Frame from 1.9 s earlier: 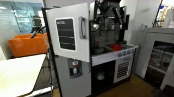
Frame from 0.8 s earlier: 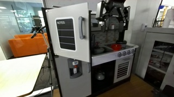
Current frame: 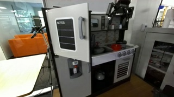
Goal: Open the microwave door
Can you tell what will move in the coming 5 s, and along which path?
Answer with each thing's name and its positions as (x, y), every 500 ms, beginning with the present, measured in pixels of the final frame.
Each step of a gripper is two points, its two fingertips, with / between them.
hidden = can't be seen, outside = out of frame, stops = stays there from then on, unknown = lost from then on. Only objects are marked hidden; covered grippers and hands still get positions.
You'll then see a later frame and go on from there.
gripper: (123, 26)/(110, 24) (116, 27)/(105, 26) (119, 22)/(109, 21) (121, 24)/(111, 22) (123, 23)/(114, 19) (121, 24)/(114, 17) (121, 24)/(115, 17) (118, 24)/(114, 18) (113, 26)/(110, 19) stops

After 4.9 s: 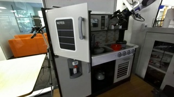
gripper: (113, 26)/(110, 19) (113, 26)/(110, 19) (113, 26)/(110, 19) (113, 26)/(110, 19) (114, 26)/(111, 20) (113, 24)/(113, 18) (111, 26)/(112, 20) (110, 26)/(111, 20) (110, 26)/(110, 21) (110, 27)/(111, 22) (109, 25)/(110, 21)

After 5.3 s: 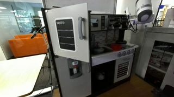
gripper: (109, 25)/(110, 21) (108, 26)/(109, 22) (108, 26)/(108, 22) (107, 27)/(106, 23) (107, 27)/(106, 23) (108, 27)/(107, 24) (110, 29)/(109, 25) (113, 31)/(112, 27) (114, 31)/(114, 27) (114, 30)/(115, 25) (110, 27)/(111, 22)

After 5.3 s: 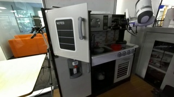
gripper: (108, 27)/(109, 22) (108, 28)/(108, 23) (110, 30)/(109, 25) (111, 29)/(110, 23) (111, 27)/(111, 22) (112, 28)/(111, 22) (112, 28)/(111, 23) (113, 30)/(112, 24) (113, 31)/(112, 25) (115, 33)/(113, 26) (121, 30)/(116, 23)

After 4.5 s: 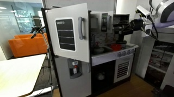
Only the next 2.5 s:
gripper: (115, 32)/(113, 26) (120, 30)/(116, 23) (123, 27)/(116, 20) (126, 30)/(117, 24) (127, 30)/(118, 26) (133, 30)/(124, 27)

